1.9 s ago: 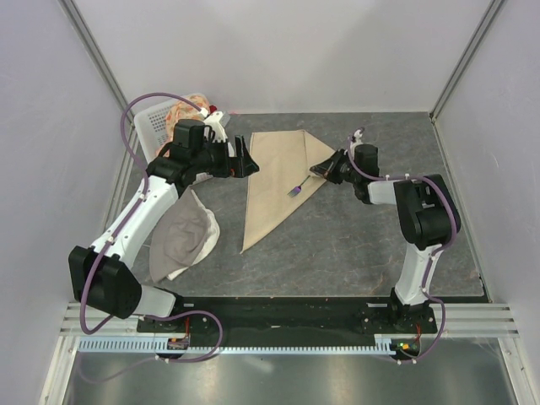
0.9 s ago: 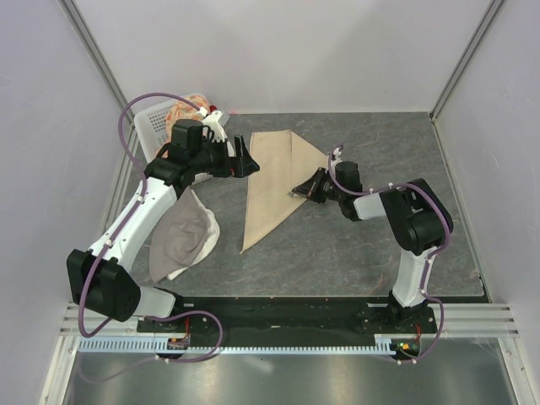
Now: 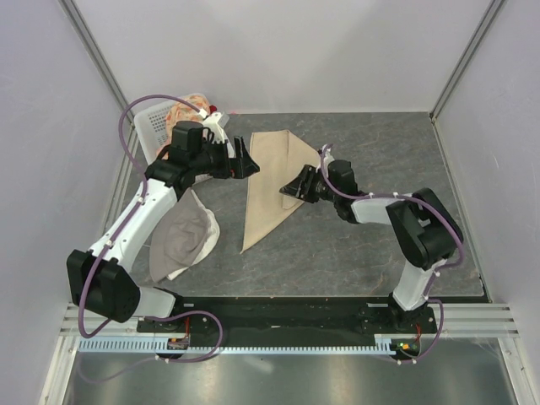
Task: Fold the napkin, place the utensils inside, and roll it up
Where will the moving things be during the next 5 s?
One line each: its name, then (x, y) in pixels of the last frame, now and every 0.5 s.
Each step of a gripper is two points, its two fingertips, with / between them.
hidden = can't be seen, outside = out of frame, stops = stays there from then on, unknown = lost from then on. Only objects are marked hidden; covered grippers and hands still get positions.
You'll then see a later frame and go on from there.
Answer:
robot's left gripper: (236, 167)/(258, 168) (232, 207)/(252, 203) (230, 241)/(245, 236) (232, 251)/(246, 245) (240, 252)/(249, 248) (245, 250)/(245, 250) (249, 240)/(249, 240) (248, 242)/(248, 242) (220, 242)/(242, 235) (189, 216)/(210, 205) (189, 206)/(210, 195)
robot's right gripper: (281, 190)/(289, 192) (307, 168)/(315, 169) (323, 177)/(330, 179) (323, 181)/(329, 183) (323, 183)/(330, 185) (320, 190)/(327, 191) (301, 204)/(310, 199) (255, 245)/(262, 227) (246, 253)/(251, 233) (244, 259)/(248, 241) (240, 252)/(241, 245)

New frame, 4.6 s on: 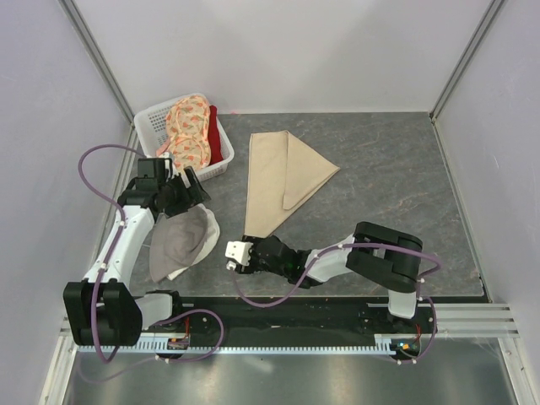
beige cloth napkin: (283, 178) (283, 178) (278, 185) (276, 187) (277, 186) stops
robot's right gripper: (241, 258)/(245, 242) (239, 251)/(240, 248) (232, 259)/(232, 259) (230, 229)/(230, 229) (275, 176)/(275, 176) (303, 162)/(303, 162) (310, 172)/(310, 172) (316, 178)/(316, 178) (313, 175)/(330, 172) (315, 178)/(329, 175) (325, 180)/(327, 180)

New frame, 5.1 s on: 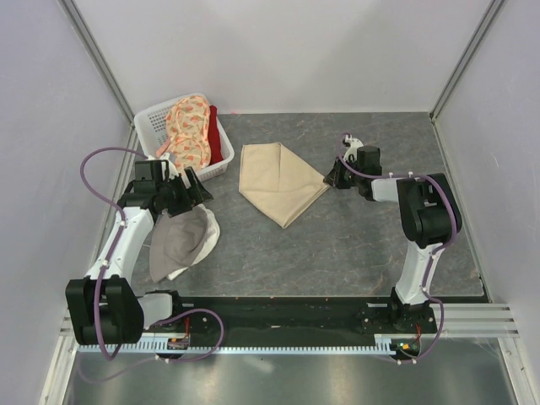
beige cloth napkin: (279, 182) (289, 189) (295, 194) stops
robot's left gripper: (192, 207)/(211, 197) (200, 209)/(219, 201) (218, 214)/(237, 209) (224, 214)/(242, 208) (224, 215)/(242, 209) (235, 217)/(253, 213) (244, 222)/(261, 217) (253, 223)/(269, 217) (262, 225)/(275, 219) (270, 226)/(279, 221) (276, 227)/(278, 226)
robot's right gripper: (325, 180)/(327, 180) (334, 201)/(334, 201) (337, 206)/(348, 208) (317, 217)/(327, 218) (319, 217)/(319, 217) (325, 209)/(325, 209) (333, 214)/(333, 214) (337, 217)/(337, 217) (337, 215)/(337, 215) (336, 214)/(336, 214) (333, 212)/(342, 212)

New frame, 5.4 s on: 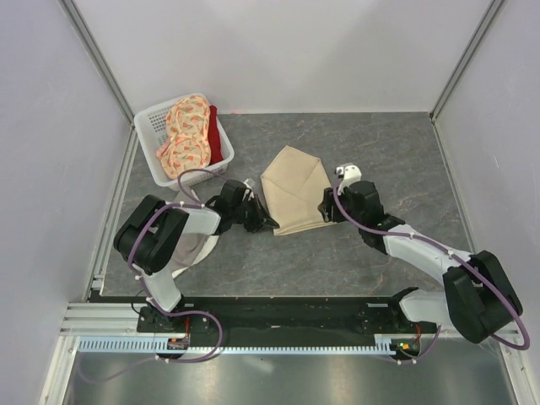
beige cloth napkin: (299, 193) (295, 196) (290, 199) (287, 200) (285, 201) (282, 205) (282, 215) (284, 218) stops
robot's left gripper: (278, 226)/(278, 226) (270, 226)/(270, 226) (263, 230)/(263, 230) (258, 229)/(258, 229) (256, 230)/(256, 230) (244, 226)/(256, 217) (231, 235)/(246, 227) (234, 235)/(252, 231) (246, 228)/(263, 234) (256, 231)/(272, 242) (259, 235)/(274, 248)
robot's right gripper: (319, 207)/(333, 203) (279, 239)/(291, 222) (262, 243)/(272, 224) (276, 234)/(282, 225) (283, 233)/(283, 233) (276, 239)/(276, 239) (279, 251)/(279, 251) (279, 245)/(279, 245) stops

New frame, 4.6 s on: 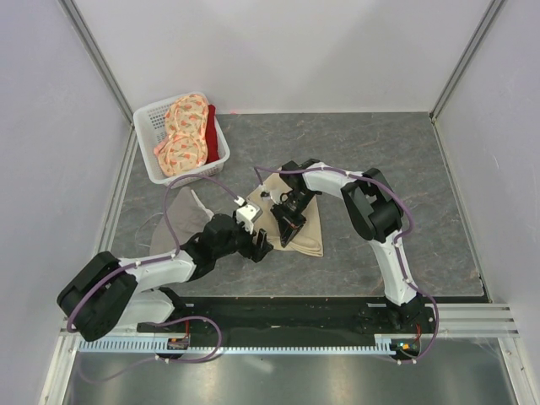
beige cloth napkin: (287, 215) (287, 215) (286, 214) (286, 213) (282, 214) (279, 217) (280, 223) stops
robot's left gripper: (257, 233)/(273, 245) (259, 234)/(272, 245) (263, 238)/(264, 238) (265, 242)/(265, 242) (258, 241)/(258, 241) (254, 241)/(254, 241) stops
robot's right gripper: (283, 245)/(283, 245) (283, 244)/(283, 244) (283, 242)/(283, 242) (293, 223)/(302, 217) (288, 243)/(297, 226) (287, 254)/(293, 236) (294, 254)/(294, 254) (290, 265)/(290, 265) (291, 263)/(291, 262) (281, 242)/(284, 234) (293, 275)/(296, 269)

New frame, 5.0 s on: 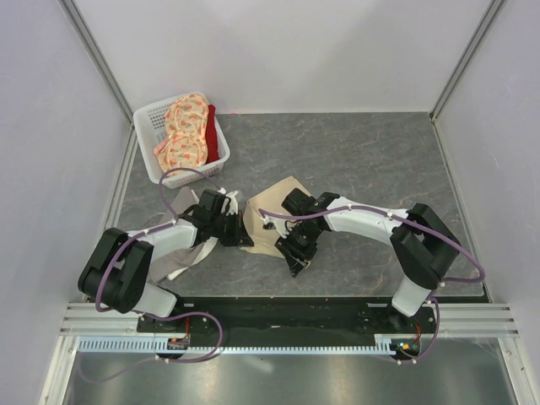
robot's left gripper: (252, 244)/(252, 244) (252, 244)/(252, 244) (252, 244)/(252, 244) (252, 244)/(252, 244) (252, 244)/(252, 244) (235, 232)/(251, 232) (229, 246)/(248, 244) (234, 244)/(246, 242) (240, 244)/(243, 244) (244, 241)/(247, 241) (244, 242)/(247, 241)
robot's right gripper: (293, 275)/(296, 269) (295, 259)/(299, 253) (296, 254)/(301, 249) (278, 243)/(283, 236) (276, 246)/(276, 246) (274, 248)/(274, 248) (274, 248)/(274, 248) (273, 249)/(273, 249) (273, 250)/(273, 250) (280, 240)/(288, 231) (302, 258)/(313, 245)

